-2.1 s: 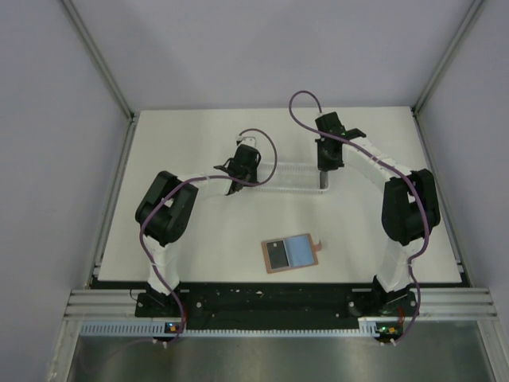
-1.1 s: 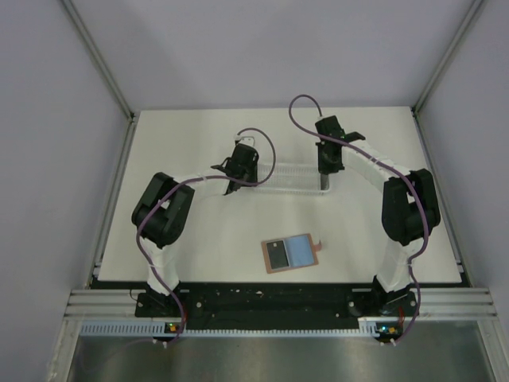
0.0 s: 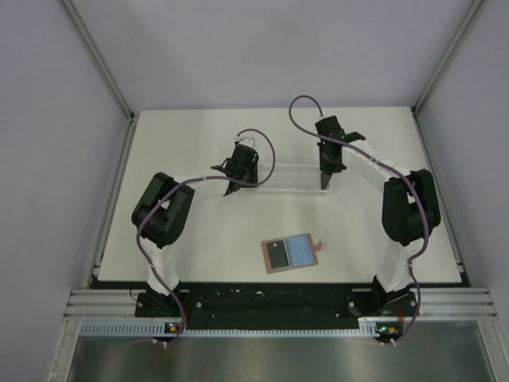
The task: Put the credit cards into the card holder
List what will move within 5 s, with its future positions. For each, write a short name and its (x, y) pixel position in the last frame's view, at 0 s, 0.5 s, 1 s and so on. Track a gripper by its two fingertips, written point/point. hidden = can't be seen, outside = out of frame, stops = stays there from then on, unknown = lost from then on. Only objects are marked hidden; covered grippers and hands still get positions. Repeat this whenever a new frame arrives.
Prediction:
black credit card: (326, 178) (325, 177) (326, 175) (327, 171) (326, 163) (313, 193) (312, 221) (320, 238) (323, 246) (324, 248) (325, 250)
robot's left gripper: (247, 180)/(254, 180) (248, 180)/(256, 180) (247, 181)/(255, 181) (247, 180)/(254, 180) (242, 174)/(256, 174) (231, 182)/(243, 181) (256, 219)/(260, 220) (280, 241)/(282, 242) (300, 245)/(302, 246) (304, 250)/(305, 251) (299, 253)/(299, 253)
robot's right gripper: (328, 172)/(331, 172) (329, 171)/(329, 171) (328, 167)/(328, 167) (328, 166)/(328, 166) (326, 161)/(326, 161) (310, 191)/(310, 191) (311, 225)/(311, 225) (321, 239)/(321, 239) (323, 245)/(323, 245) (324, 248)/(324, 248) (326, 249)/(326, 249)

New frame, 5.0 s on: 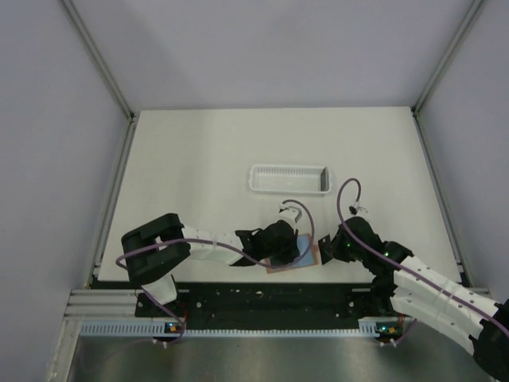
black credit card: (325, 250) (325, 249) (315, 247) (310, 254) (312, 257) (311, 258) (309, 258) (306, 258) (306, 258) (288, 259) (287, 242)
robot's left gripper: (298, 253)/(298, 253) (287, 256)/(287, 256) (287, 256)/(287, 256) (287, 256)/(287, 256) (287, 256)/(287, 256) (287, 256)/(287, 256) (287, 256)/(287, 256) (284, 257)/(284, 257) (280, 249)/(280, 249) (265, 247)/(265, 247) (264, 247)/(264, 247)
robot's right gripper: (326, 249)/(326, 249) (329, 249)/(329, 249) (311, 247)/(311, 247) (310, 253)/(310, 253) (311, 255)/(311, 255) (310, 258)/(310, 258) (306, 257)/(306, 257) (303, 257)/(303, 257) (301, 257)/(301, 257) (286, 258)/(286, 258) (286, 241)/(286, 241)

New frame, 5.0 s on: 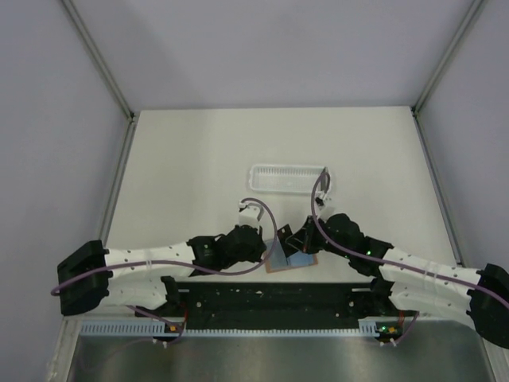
black credit card: (287, 240) (299, 251) (299, 250) (293, 253) (290, 252) (287, 252) (283, 255) (282, 256) (281, 252) stops
brown card holder with blue sleeves: (289, 253) (289, 253) (289, 253) (284, 255) (282, 255) (280, 255) (278, 254) stops
robot's left gripper: (265, 247)/(265, 247) (277, 251)/(277, 251) (276, 258)/(276, 258) (270, 260)/(270, 260) (264, 261)/(264, 261) stops
robot's right gripper: (287, 240)/(287, 240) (299, 251)/(299, 251) (298, 249)/(298, 249) (291, 253)/(291, 253) (289, 250)/(289, 250) (286, 253)/(286, 253) (282, 253)/(282, 253) (280, 256)/(280, 256) (282, 249)/(282, 249) (277, 249)/(277, 249) (276, 248)/(276, 248)

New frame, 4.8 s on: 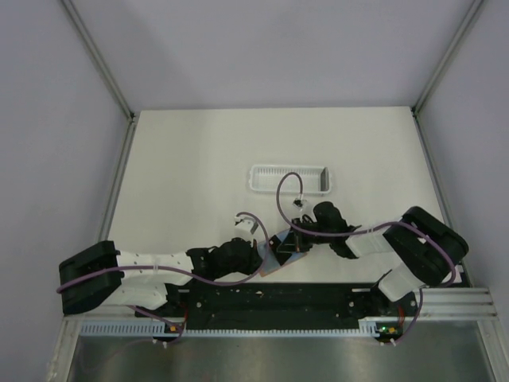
black credit card: (280, 250) (278, 248) (278, 248) (278, 249) (278, 249) (276, 250) (273, 252) (273, 251) (274, 250) (274, 251) (267, 254)
robot's left gripper: (262, 261)/(262, 261) (261, 261)/(261, 261) (261, 261)/(261, 261) (261, 261)/(261, 261) (260, 261)/(260, 261) (260, 261)/(260, 261) (257, 260)/(257, 260) (247, 263)/(247, 263) (249, 263)/(249, 263) stops
robot's right gripper: (278, 248)/(278, 248) (274, 247)/(274, 247) (275, 247)/(275, 247) (273, 249)/(273, 249) (274, 248)/(274, 248) (272, 249)/(272, 249) (268, 251)/(268, 252) (265, 248)/(271, 249) (277, 244)/(288, 243) (284, 243)/(284, 243) (275, 248)/(275, 248)

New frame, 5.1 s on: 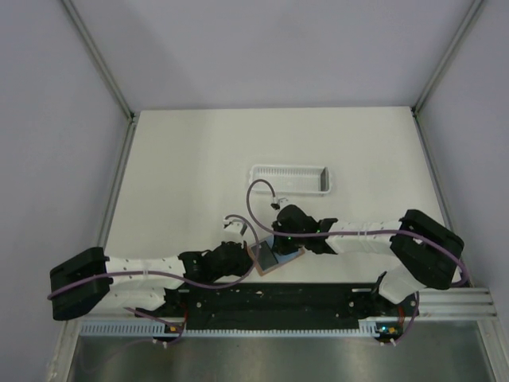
robot's left gripper: (252, 262)/(252, 262) (254, 261)/(254, 261) (254, 261)/(254, 261) (254, 261)/(254, 261) (255, 261)/(255, 261) (260, 259)/(260, 259) (239, 256)/(239, 256) (232, 255)/(232, 255) (244, 242)/(244, 242) (262, 252)/(262, 252) (257, 262)/(257, 262)
robot's right gripper: (273, 250)/(273, 250) (277, 245)/(287, 241) (300, 229)/(315, 226) (305, 236)/(315, 234) (307, 234)/(307, 234) (280, 239)/(280, 239) (256, 258)/(256, 258) (254, 249)/(262, 245) (273, 251)/(273, 251) (270, 251)/(270, 251) (271, 248)/(281, 245)

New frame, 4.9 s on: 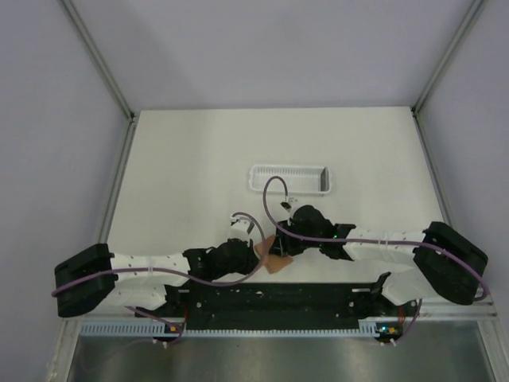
brown card holder with blue sleeves: (274, 254) (274, 253) (274, 252) (287, 243) (319, 236) (307, 251) (302, 251) stops
robot's left gripper: (258, 260)/(258, 260) (260, 262)/(260, 262) (263, 261)/(263, 261) (262, 260)/(262, 260) (249, 254)/(249, 254) (239, 251)/(239, 251) (240, 250)/(240, 250) (260, 241)/(260, 241) stops
robot's right gripper: (270, 251)/(277, 249) (282, 250)/(294, 247) (274, 250)/(282, 248) (289, 247)/(289, 247) (322, 233)/(323, 232) (298, 252)/(308, 247) (298, 241)/(309, 240) (320, 252)/(333, 255) (322, 251)/(330, 254) (319, 249)/(319, 249) (316, 243)/(316, 243)

